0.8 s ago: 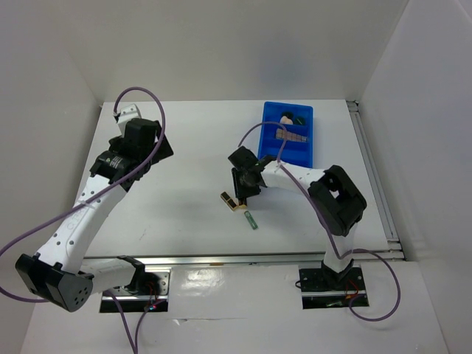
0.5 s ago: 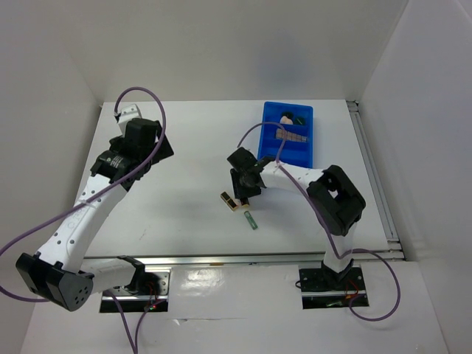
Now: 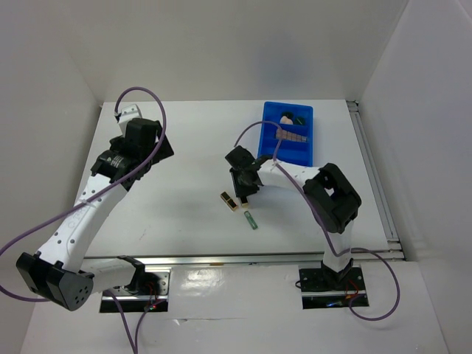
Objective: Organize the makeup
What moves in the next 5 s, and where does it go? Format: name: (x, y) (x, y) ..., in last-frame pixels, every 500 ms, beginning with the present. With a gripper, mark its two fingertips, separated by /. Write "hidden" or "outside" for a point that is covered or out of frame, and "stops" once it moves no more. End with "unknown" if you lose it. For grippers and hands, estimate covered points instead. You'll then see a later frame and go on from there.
black and gold lipstick: (243, 198) hidden hidden (283, 163) (281, 164) (281, 164) (280, 165) (275, 168) (275, 168) (275, 168) hidden
robot's right gripper: (239, 196)/(244, 195) (241, 156)/(247, 154) (283, 154)/(289, 153) (280, 160)/(286, 159) (275, 156)/(286, 155) (275, 146)/(286, 147) (271, 158)/(282, 160) (257, 150)/(268, 149) (216, 203)/(230, 192) (227, 203)/(232, 200) (244, 162)/(250, 160)

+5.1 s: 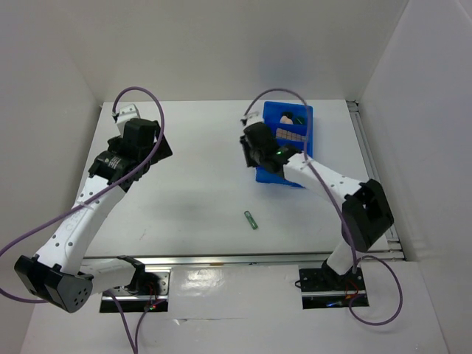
green tube: (251, 220) (251, 220) (251, 220) (251, 220) hidden (251, 218) hidden hidden hidden (291, 172) hidden
robot's right gripper: (249, 157)/(255, 155) (274, 159)/(279, 158) (272, 160)/(283, 158) (246, 187)/(260, 181) (249, 227)/(261, 221) (252, 226)/(259, 222) (248, 214)/(251, 213) (264, 166)/(268, 164) (278, 160)/(282, 159) (274, 143)/(290, 142) (307, 133)/(328, 143)

